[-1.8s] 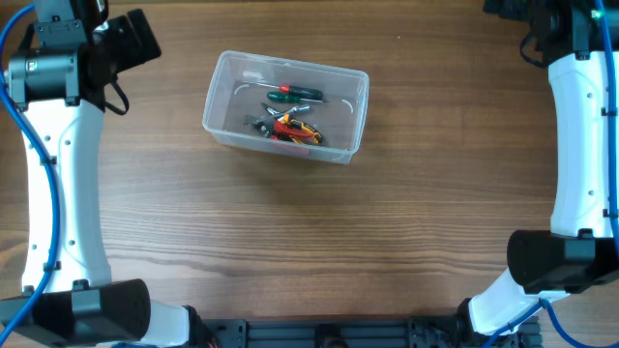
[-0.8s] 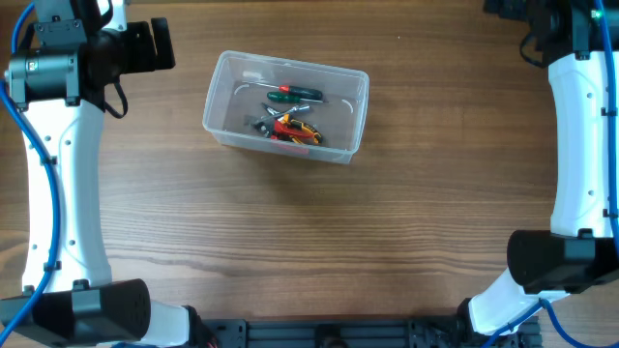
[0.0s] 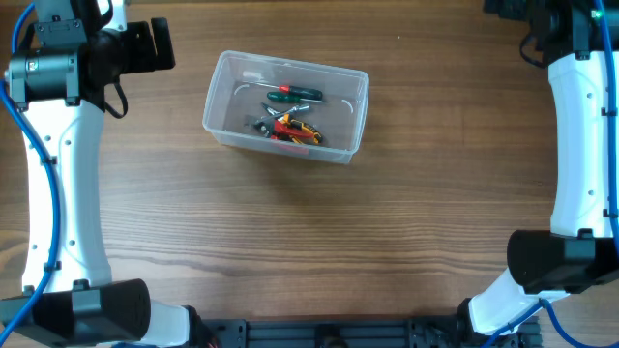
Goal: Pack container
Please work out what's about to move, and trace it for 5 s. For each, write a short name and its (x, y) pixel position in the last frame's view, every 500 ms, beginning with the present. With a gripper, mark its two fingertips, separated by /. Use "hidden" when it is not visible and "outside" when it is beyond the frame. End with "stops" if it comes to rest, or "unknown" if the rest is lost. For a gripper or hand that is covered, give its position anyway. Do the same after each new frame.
robot's left gripper: (108, 39)/(167, 37) outside (33, 111)/(121, 104) (107, 151)/(164, 141) (128, 171)/(176, 161) (140, 180)/(184, 170) (148, 183)/(190, 173) (159, 184)/(209, 182) stops

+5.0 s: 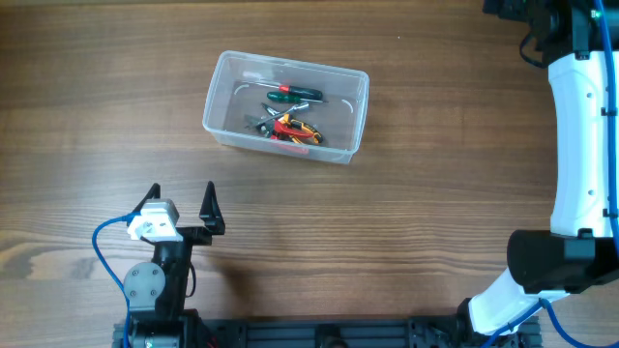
robot's right gripper: outside outside outside outside (496, 64)/(566, 67) (457, 135)/(518, 128) (447, 160)/(504, 153) (444, 167)/(500, 159) (443, 172)/(499, 165) (434, 179)/(488, 169) (432, 180)/(486, 170)

